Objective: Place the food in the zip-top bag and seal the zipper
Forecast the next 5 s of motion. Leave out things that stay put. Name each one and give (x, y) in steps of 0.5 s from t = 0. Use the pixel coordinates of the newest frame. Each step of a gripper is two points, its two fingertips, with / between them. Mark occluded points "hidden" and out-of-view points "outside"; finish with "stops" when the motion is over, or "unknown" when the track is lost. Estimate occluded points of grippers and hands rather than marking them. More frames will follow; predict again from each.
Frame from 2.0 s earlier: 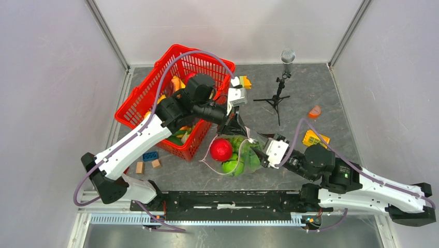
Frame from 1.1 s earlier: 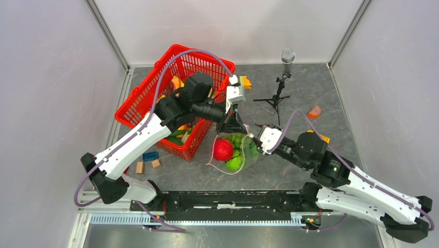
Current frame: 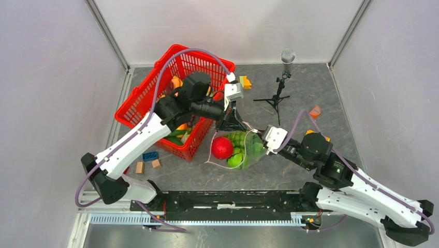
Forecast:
clear zip-top bag with pink zipper: (237, 148) (241, 141) (246, 135) (251, 137) (253, 138) (255, 138) (241, 135) (238, 139) (238, 140) stops
red toy apple: (222, 147) (225, 133) (229, 124) (234, 127) (235, 129) (238, 128) (230, 120) (225, 126) (225, 129) stops
small green toy watermelon: (237, 158) (236, 149) (238, 143) (246, 146) (248, 147) (249, 147) (233, 142) (233, 145) (235, 146) (237, 147) (239, 143)
green toy lettuce: (254, 148) (256, 145) (259, 143) (267, 143) (269, 144) (271, 145) (252, 143) (250, 146) (250, 148) (252, 149) (248, 151)
white toy radish: hidden hidden (245, 152) (253, 153) (257, 154) (257, 155) (220, 146) (224, 154) (227, 158) (228, 158) (232, 163)
green toy grapes: (239, 139) (241, 130) (244, 124) (249, 126) (251, 127) (254, 127) (244, 124) (239, 127) (237, 128) (240, 128) (231, 138)
robot's left gripper: (247, 129)/(247, 130) (233, 108)/(240, 127) (207, 120)/(221, 134) (210, 121)/(222, 137) (217, 129)/(223, 142) (222, 134)/(222, 134) (214, 122)/(214, 122) (210, 134)/(210, 134) (210, 131)/(210, 131) (213, 132)/(213, 132) (215, 134)/(215, 134)
robot's right gripper: (254, 128)/(254, 128) (259, 124)/(259, 124) (263, 119)/(263, 119) (269, 120)/(269, 120) (270, 122)/(270, 122) (273, 121)/(273, 121) (271, 124)/(271, 124) (262, 130)/(262, 130) (263, 122)/(263, 122) (263, 123)/(263, 123) (262, 123)/(264, 119)

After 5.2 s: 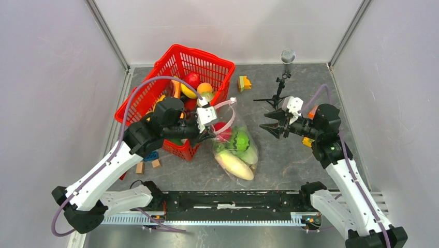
clear zip-top bag with pink zipper: (234, 144) (225, 149) (224, 159) (229, 160) (223, 167) (222, 167) (224, 166) (227, 164) stops
red toy apple: (222, 132) (221, 131) (238, 138) (248, 146) (244, 159) (243, 159) (246, 160) (249, 158) stops
small green toy watermelon: (240, 140) (233, 147) (230, 158) (231, 164) (223, 172) (222, 173) (224, 173) (227, 171) stops
green toy lettuce: (244, 151) (233, 158) (226, 172) (228, 176) (218, 184) (217, 184) (219, 183) (222, 181) stops
white toy radish: (234, 165) (221, 170) (209, 178) (209, 178) (199, 182) (198, 181) (200, 179) (203, 176) stops
robot's left gripper: (216, 135)/(216, 135) (218, 136)/(218, 136) (223, 139)/(223, 139) (220, 145)/(220, 145) (217, 149)/(217, 149) (216, 150)/(216, 150) (218, 150)/(218, 150) (220, 149)/(220, 149) stops
robot's right gripper: (260, 125)/(264, 115) (257, 125)/(265, 110) (261, 129)/(270, 112) (263, 140)/(272, 120) (263, 149)/(268, 128) (264, 153)/(265, 138) (264, 152)/(264, 140) (265, 151)/(265, 144) (264, 150)/(264, 140) (264, 150)/(264, 140) (263, 145)/(263, 145)

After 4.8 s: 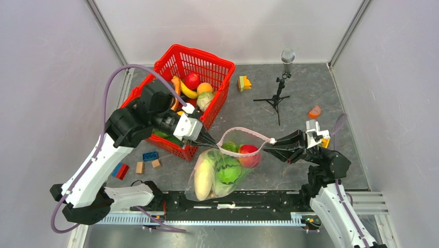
clear zip-top bag with pink zipper: (227, 163) (233, 158) (248, 147) (249, 147) (264, 141) (259, 142) (254, 143) (252, 143) stops
red toy apple: (249, 156) (251, 152) (257, 141) (253, 139) (259, 134) (259, 136) (259, 137) (259, 138) stops
small green toy watermelon: (228, 171) (231, 164) (238, 147) (237, 143) (248, 140) (247, 144) (246, 148) (247, 151) stops
green toy lettuce: (222, 181) (231, 176) (254, 166) (251, 165) (270, 153) stops
white toy radish: (204, 177) (212, 173) (234, 165) (233, 162) (256, 154) (255, 156) (254, 159) stops
green toy grapes: (230, 149) (234, 143) (244, 129) (247, 126) (251, 116) (245, 121) (239, 126) (237, 130) (235, 131) (236, 132) (234, 135)
robot's left gripper: (221, 147)/(221, 147) (221, 146)/(221, 146) (222, 126)/(223, 139) (246, 103)/(246, 124) (259, 104)/(256, 128) (272, 119)/(270, 136) (271, 122)/(272, 128) (271, 124)/(271, 126) (268, 127)/(268, 128) (258, 128)/(258, 129) (261, 130)/(261, 131)
robot's right gripper: (263, 146)/(264, 143) (264, 139)/(264, 139) (264, 133)/(264, 133) (264, 131)/(264, 131) (266, 126)/(266, 126) (266, 127)/(266, 127) (267, 128)/(267, 128) (268, 127)/(268, 127) (268, 128)/(268, 128) (268, 129)/(268, 129) (264, 135)/(268, 123)

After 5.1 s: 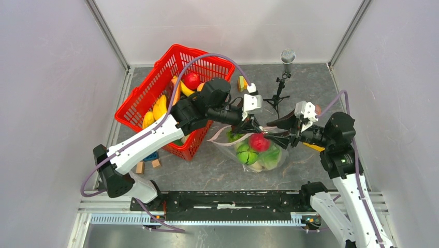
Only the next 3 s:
clear zip-top bag with pink zipper: (251, 147) (253, 146) (258, 146) (272, 129) (286, 111) (269, 130) (251, 151)
red toy apple: (259, 142) (262, 140) (267, 134) (278, 116) (289, 99) (263, 131) (235, 165)
small green toy watermelon: (247, 153) (249, 152) (251, 149) (263, 125) (275, 101) (259, 125) (242, 151)
green toy lettuce: (270, 154) (272, 154) (270, 155) (279, 140) (287, 125) (275, 138) (261, 153)
white toy radish: (254, 162) (255, 162) (248, 162) (262, 143) (275, 123) (266, 127) (256, 132)
green toy grapes: (234, 136) (237, 135) (244, 134) (263, 121) (283, 107) (257, 125) (230, 144)
robot's left gripper: (261, 131)/(262, 131) (259, 131)/(259, 131) (234, 128)/(234, 129) (224, 122)/(225, 124) (215, 108)/(228, 126) (200, 101)/(217, 114) (193, 100)/(213, 107)
robot's right gripper: (264, 135)/(267, 124) (268, 126)/(268, 126) (278, 117)/(278, 117) (287, 111)/(287, 111) (297, 85)/(297, 85) (251, 151)/(257, 138) (274, 119)/(294, 114)

